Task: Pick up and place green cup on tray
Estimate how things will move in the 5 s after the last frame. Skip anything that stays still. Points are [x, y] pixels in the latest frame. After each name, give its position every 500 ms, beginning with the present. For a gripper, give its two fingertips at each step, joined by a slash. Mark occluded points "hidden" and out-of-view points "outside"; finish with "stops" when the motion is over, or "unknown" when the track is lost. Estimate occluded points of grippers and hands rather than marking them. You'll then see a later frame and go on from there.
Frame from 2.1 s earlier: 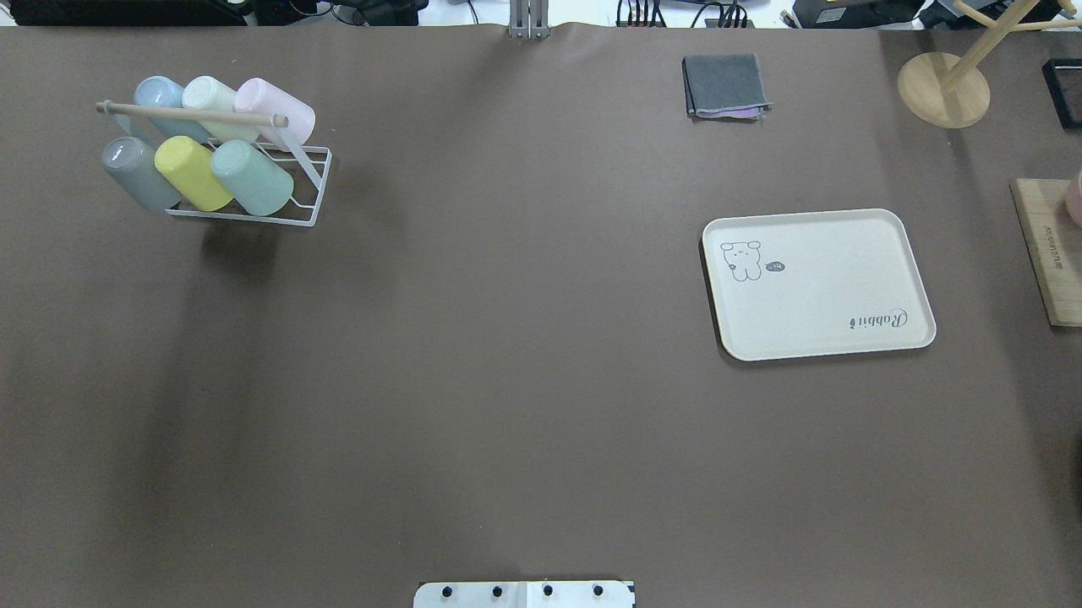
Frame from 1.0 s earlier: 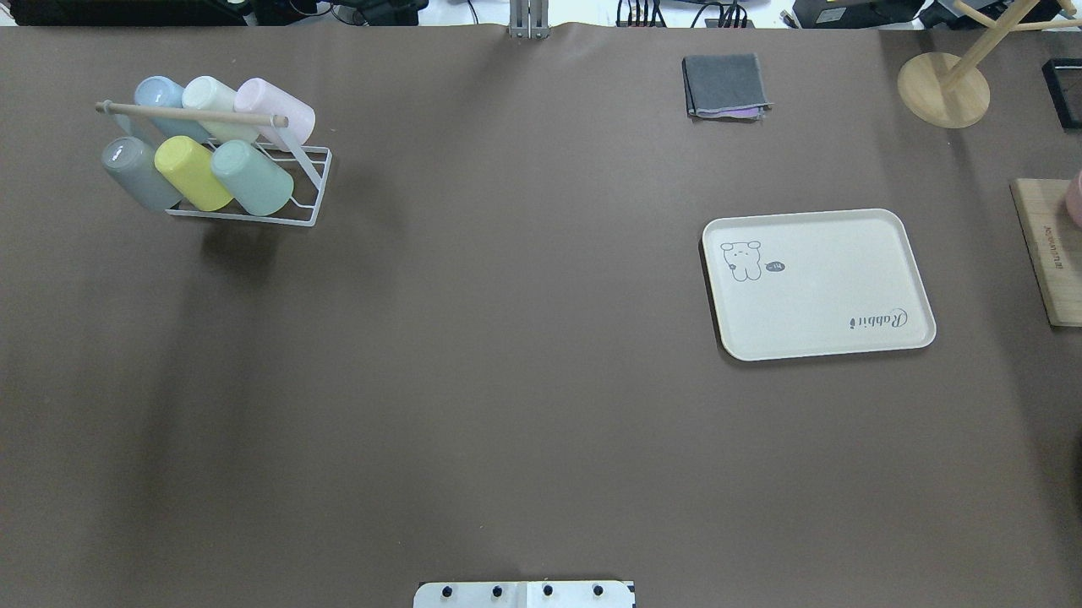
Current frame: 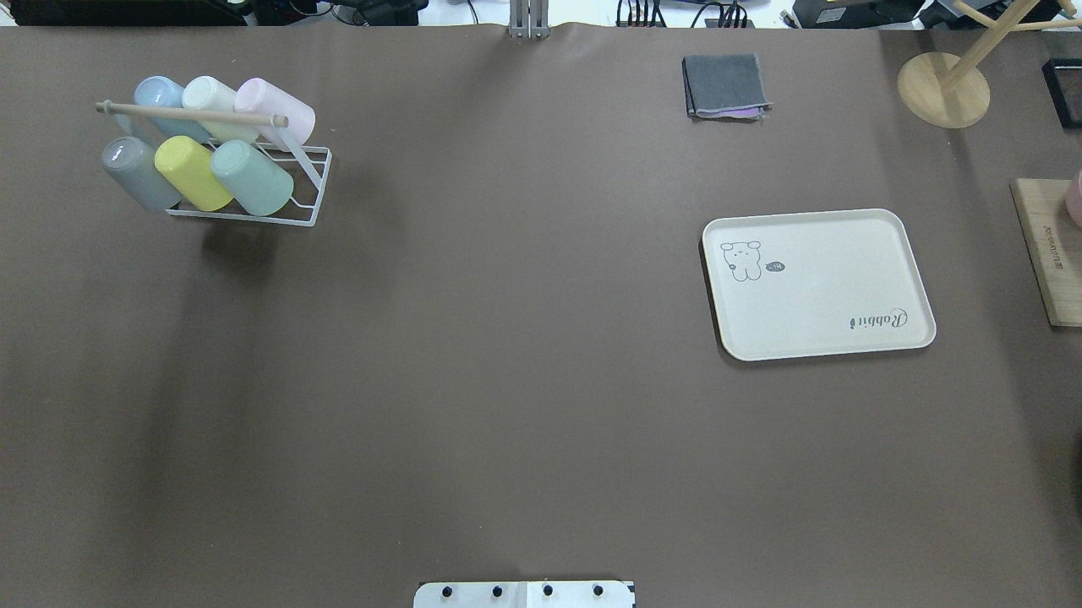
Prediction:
robot's left gripper: outside outside outside outside outside outside/[46, 183] [101, 234]/[179, 227] [199, 277]/[274, 284] [245, 275]/[304, 323] [235, 222]/[255, 299] [239, 233]/[230, 302]
robot's right gripper: outside outside outside [1033, 262]/outside [923, 240]/[978, 246] [911, 251]/[960, 253] [920, 269]/[960, 270] [908, 274]/[934, 274] [902, 278]/[924, 278] [905, 280]/[919, 280] [907, 281]/[909, 281]

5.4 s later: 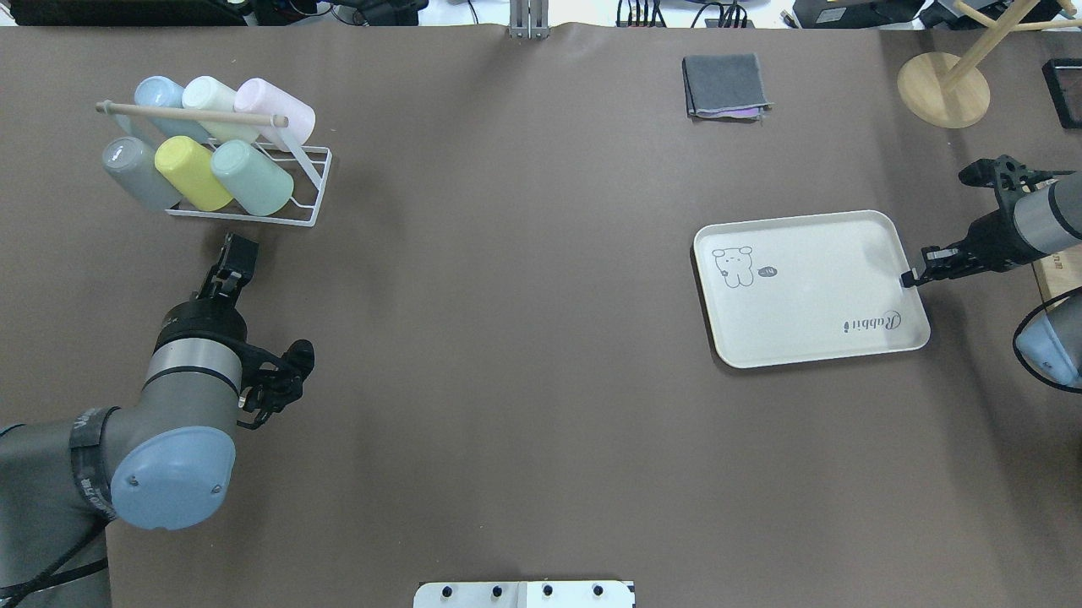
white rabbit tray: [811, 289] [765, 264] [718, 239] [646, 229] [552, 234] [506, 253] [512, 289] [509, 306] [512, 312] stops
robot's left gripper: [238, 237]/[203, 291] [249, 233]/[191, 268] [275, 233]/[215, 263] [271, 217]/[207, 243] [275, 190]/[212, 215] [280, 177]/[217, 202] [281, 178]/[221, 203] [272, 168]/[212, 193] [273, 158]/[212, 182] [282, 157]/[223, 181] [273, 151]/[227, 170]
robot's right gripper: [906, 280]/[908, 280] [889, 269]/[891, 269] [843, 236]/[845, 236] [739, 230]/[742, 231] [645, 236]/[647, 236] [618, 260]/[620, 261] [623, 291]/[625, 291] [618, 306]/[620, 306] stops

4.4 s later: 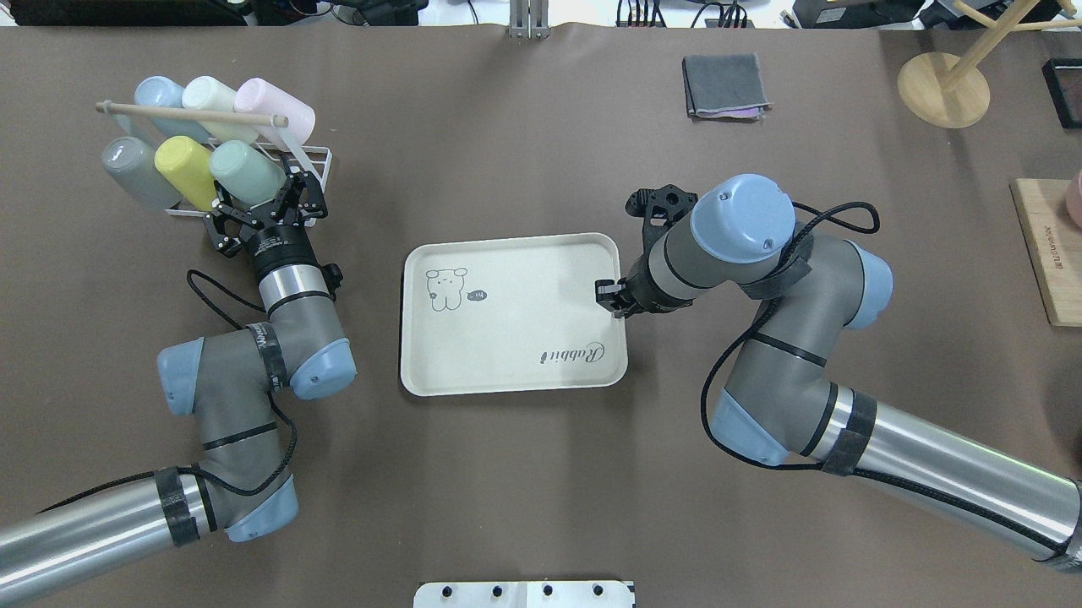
green cup: [250, 177] [249, 171] [239, 157] [223, 146] [202, 128] [205, 104] [271, 112] [368, 160] [459, 201] [492, 228] [513, 257]
robot's left gripper: [282, 157]/[222, 181] [274, 154]/[228, 173] [265, 137]/[217, 154] [250, 128]/[199, 146] [233, 113]/[178, 130] [232, 83]/[178, 102] [288, 95]/[259, 126] [366, 129]/[366, 175] [444, 181]/[467, 228] [482, 213]/[508, 254] [506, 248]/[534, 284]
robot's right gripper: [620, 311]/[622, 311] [622, 312]/[624, 312] [621, 312]/[625, 312] [604, 309]/[647, 311] [620, 285]/[679, 290] [703, 237]/[767, 235] [824, 217]/[895, 209] [981, 230]/[1056, 219] outside outside outside

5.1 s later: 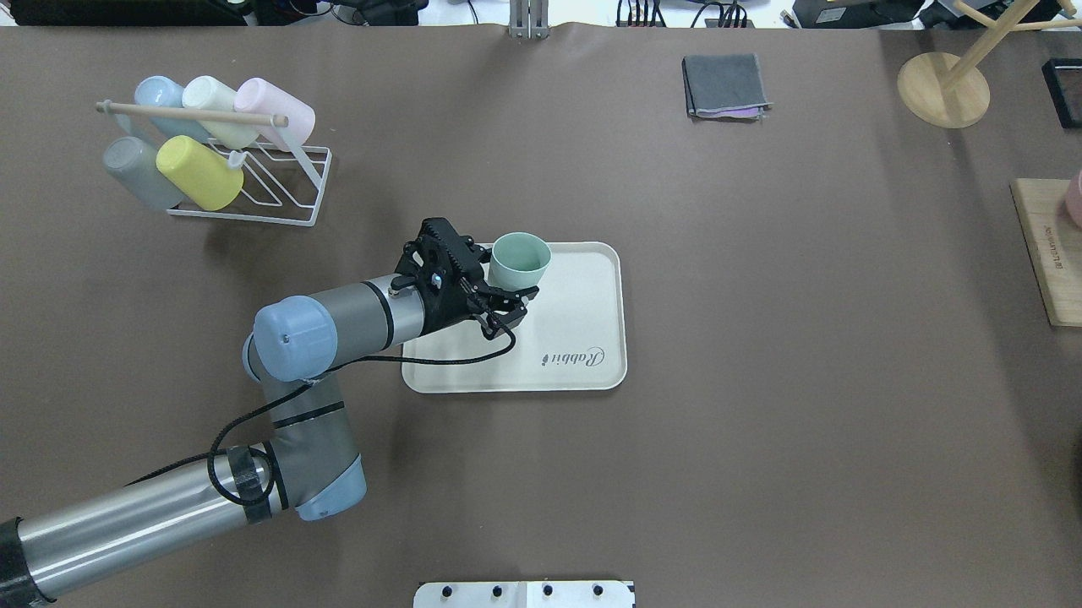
green cup: [517, 263] [530, 279] [536, 290] [538, 298] [534, 304] stops
robot's left gripper: [509, 253]/[537, 290] [528, 270]/[555, 307] [531, 282]/[557, 318] [532, 286]/[558, 323] [537, 283]/[561, 321] [532, 273]/[563, 323] [535, 266]/[567, 320] [563, 245]/[601, 302] [553, 178]/[604, 235] [337, 41]/[398, 86] [90, 44]/[158, 66]

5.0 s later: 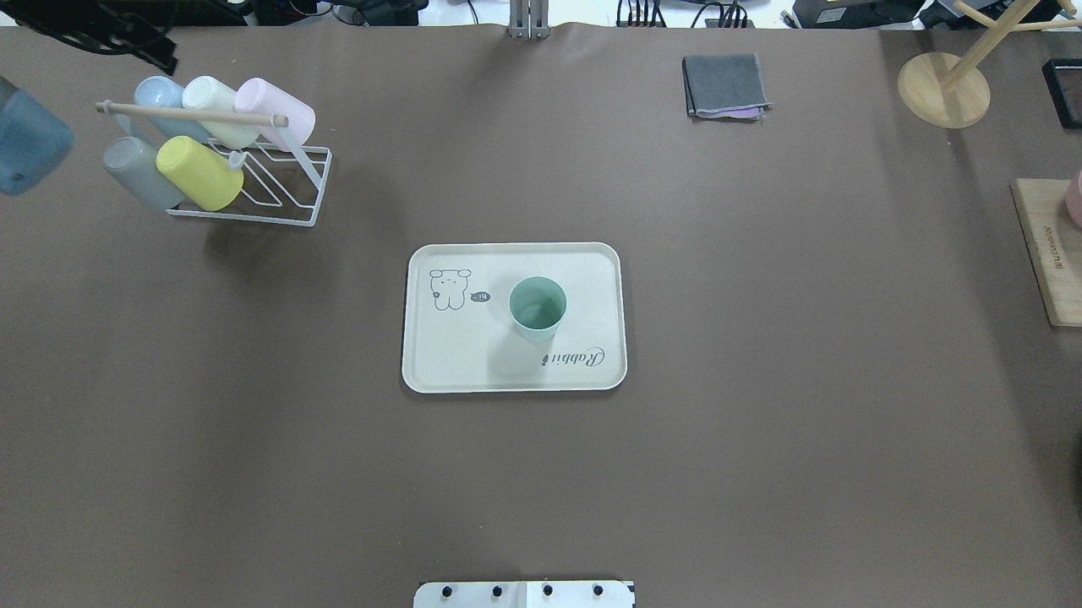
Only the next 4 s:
robot's left gripper: [103, 43]/[172, 67] outside outside outside outside stops

